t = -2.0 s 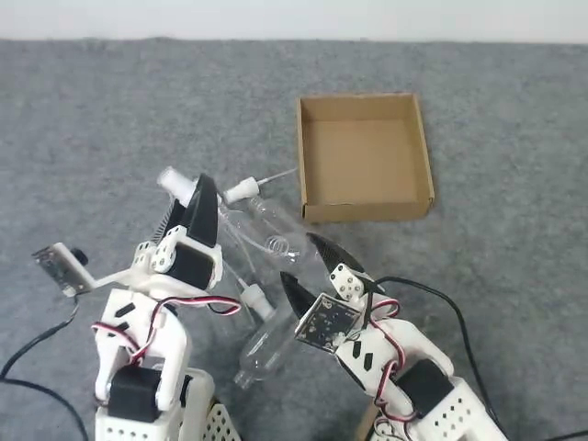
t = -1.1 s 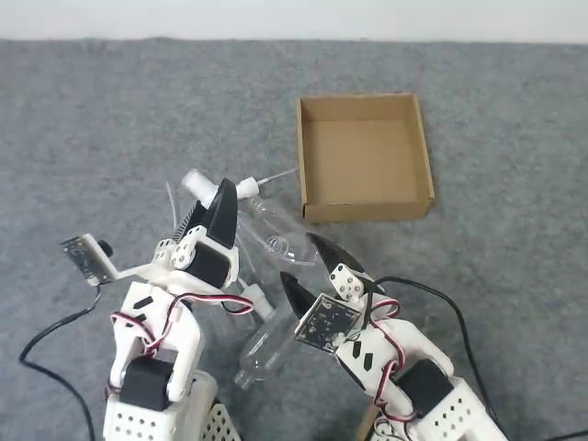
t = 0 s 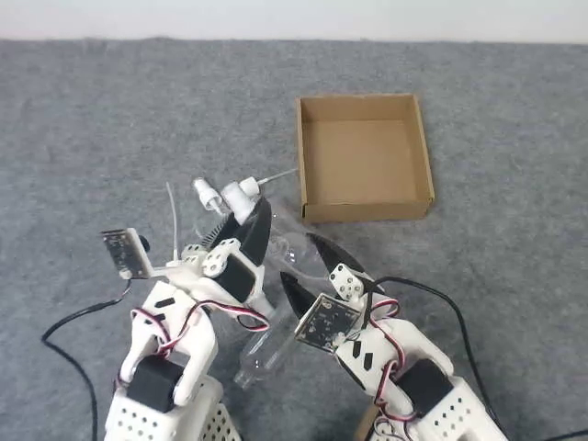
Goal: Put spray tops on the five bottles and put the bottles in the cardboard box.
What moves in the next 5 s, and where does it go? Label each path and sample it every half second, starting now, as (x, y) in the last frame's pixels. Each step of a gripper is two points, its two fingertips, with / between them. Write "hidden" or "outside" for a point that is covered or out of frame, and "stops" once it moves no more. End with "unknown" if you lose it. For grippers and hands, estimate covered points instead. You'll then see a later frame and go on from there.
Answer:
white spray top: (245, 210) (259, 219) (271, 220) (282, 221) (287, 222) (288, 222) (289, 221) (289, 220) (291, 225) (292, 230) (297, 236)
clear plastic bottle: (301, 260) (301, 260) (308, 257) (314, 254) (317, 253) (317, 252) (318, 252) (318, 252) (311, 252) (305, 252) (301, 249)
left gripper: (236, 209)/(264, 197) (251, 219)/(279, 210) (257, 221)/(289, 217) (263, 224)/(299, 223) (249, 219)/(285, 214) (227, 210)/(261, 199) (223, 206)/(257, 194) (223, 198)/(254, 186) (230, 200)/(263, 190) (237, 202)/(271, 193) (247, 206)/(282, 199)
right gripper: (280, 271)/(307, 232) (279, 271)/(306, 232) (284, 265)/(314, 227) (289, 258)/(321, 222) (291, 255)/(324, 220) (290, 254)/(324, 220) (289, 253)/(324, 220) (289, 253)/(325, 220) (285, 254)/(320, 221) (281, 256)/(315, 222) (279, 257)/(314, 223)

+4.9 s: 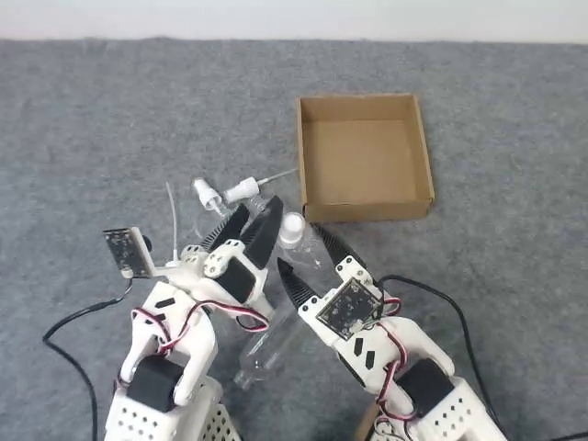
white spray top: (293, 233) (313, 245) (318, 243) (325, 240) (325, 240) (327, 241) (332, 244) (340, 245) (344, 224) (330, 201) hidden
clear plastic bottle: (300, 252) (306, 237) (307, 231) (315, 225) (315, 225) (317, 226) (322, 230) (330, 230) (336, 215) (330, 189) (330, 156)
left gripper: (243, 204)/(277, 196) (263, 214)/(298, 211) (242, 207)/(277, 200) (216, 190)/(252, 181) (201, 194)/(235, 183) (191, 196)/(225, 185) (189, 197)/(224, 188) (186, 198)/(223, 190) (182, 198)/(219, 189) stops
right gripper: (277, 257)/(311, 223) (287, 256)/(323, 221) (288, 248)/(325, 217) (297, 243)/(334, 214) (297, 244)/(335, 215) (299, 246)/(338, 216) (305, 251)/(344, 219) (313, 252)/(353, 218) (316, 231)/(358, 196) (309, 201)/(350, 169) (313, 165)/(352, 147)

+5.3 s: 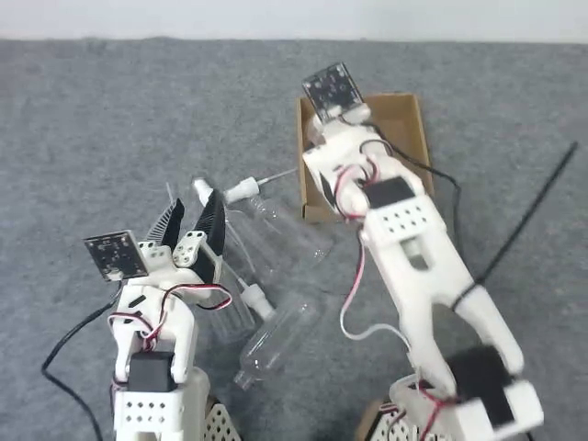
clear plastic bottle: (326, 135) (324, 123) (323, 120) (321, 118) (325, 118) (329, 117) stops
left gripper: (179, 198)/(216, 188) (179, 198)/(216, 188) (179, 199)/(217, 189) (179, 199)/(217, 189) (179, 199)/(217, 189) (179, 199)/(217, 189) (179, 199)/(217, 189) (178, 199)/(216, 189) (174, 199)/(210, 189) (169, 199)/(205, 189) (168, 199)/(204, 189)
right gripper: (311, 149)/(350, 133) (309, 138)/(347, 125) (309, 136)/(346, 123) (307, 135)/(345, 122) (311, 135)/(349, 124) (311, 135)/(355, 126) (312, 137)/(357, 127) (313, 140)/(358, 130) (305, 149)/(350, 136) (297, 158)/(342, 141) (279, 182)/(320, 159)

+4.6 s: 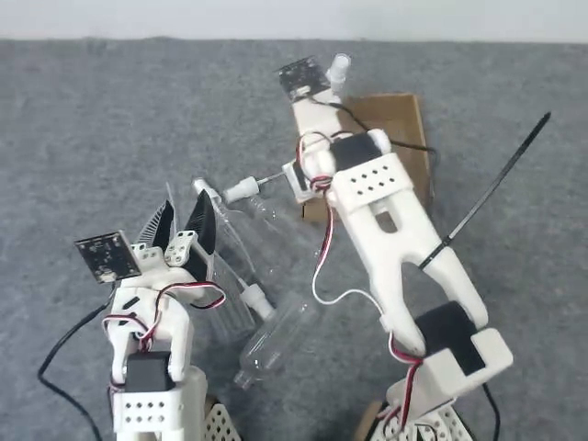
white spray top: (252, 294) (252, 294) (252, 294) (252, 294) (250, 295) (240, 303) (237, 305) (233, 309) (233, 308) (233, 309) (237, 306)
white spray top: (212, 202) (212, 202) (212, 202) (212, 202) (211, 203) (204, 207) stops
clear plastic bottle: (254, 246) (254, 246) (254, 246) (253, 247) (248, 249) (236, 256) (232, 259) (230, 260) (230, 260) (231, 259) (236, 255)
clear plastic bottle: (221, 297) (221, 297) (221, 297) (221, 297) (220, 298) (212, 301) (208, 303) stops
right gripper: (296, 160)/(340, 142) (275, 187)/(315, 164) (257, 215)/(293, 185) (254, 233)/(288, 200) (256, 238)/(290, 206) (259, 243)/(293, 210) (261, 243)/(293, 212) (264, 240)/(290, 215) (265, 239)/(290, 216) (266, 240)/(291, 217) (262, 233)/(288, 209)

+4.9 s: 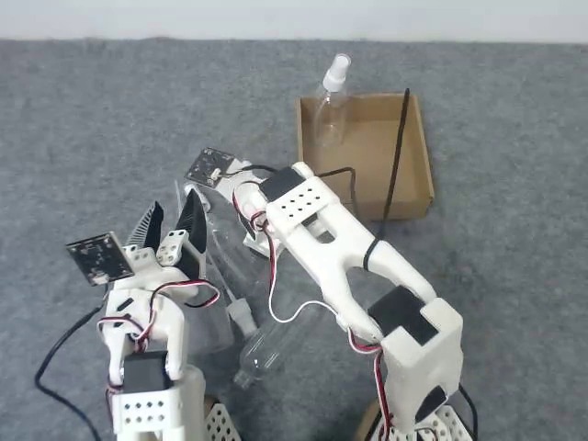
clear plastic bottle: hidden hidden hidden hidden hidden hidden hidden (284, 209) (293, 211) (308, 215) (318, 218)
right gripper: (263, 234)/(288, 210) (261, 230)/(287, 206) (260, 226)/(287, 201) (259, 222)/(287, 195) (257, 220)/(287, 190) (255, 220)/(285, 186) (257, 222)/(289, 183) (262, 225)/(295, 181) (272, 227)/(305, 183) (283, 227)/(318, 187) (291, 229)/(326, 191)

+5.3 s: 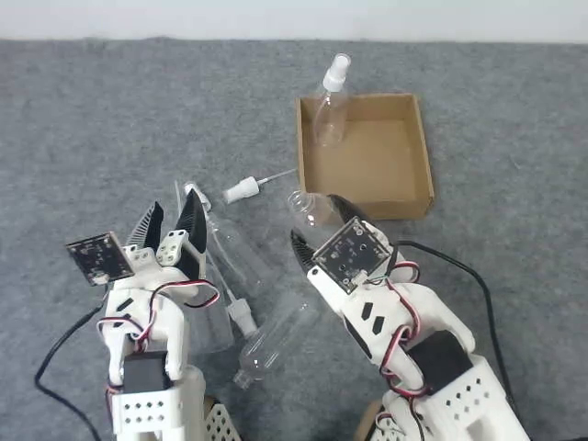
clear plastic bottle: (320, 220) (317, 220) (316, 218) (321, 214) (326, 210) (329, 207) stops
left gripper: (157, 201)/(193, 188) (129, 215)/(165, 199) (111, 221)/(149, 208) (109, 223)/(150, 211) (108, 225)/(150, 215) (105, 222)/(150, 213) (107, 218)/(152, 210) (135, 220)/(180, 214) (146, 223)/(189, 213) (153, 225)/(192, 210) (157, 220)/(195, 206)
right gripper: (291, 230)/(328, 194) (288, 230)/(324, 195) (287, 227)/(323, 193) (292, 221)/(330, 188) (298, 214)/(336, 184) (302, 210)/(341, 181) stops

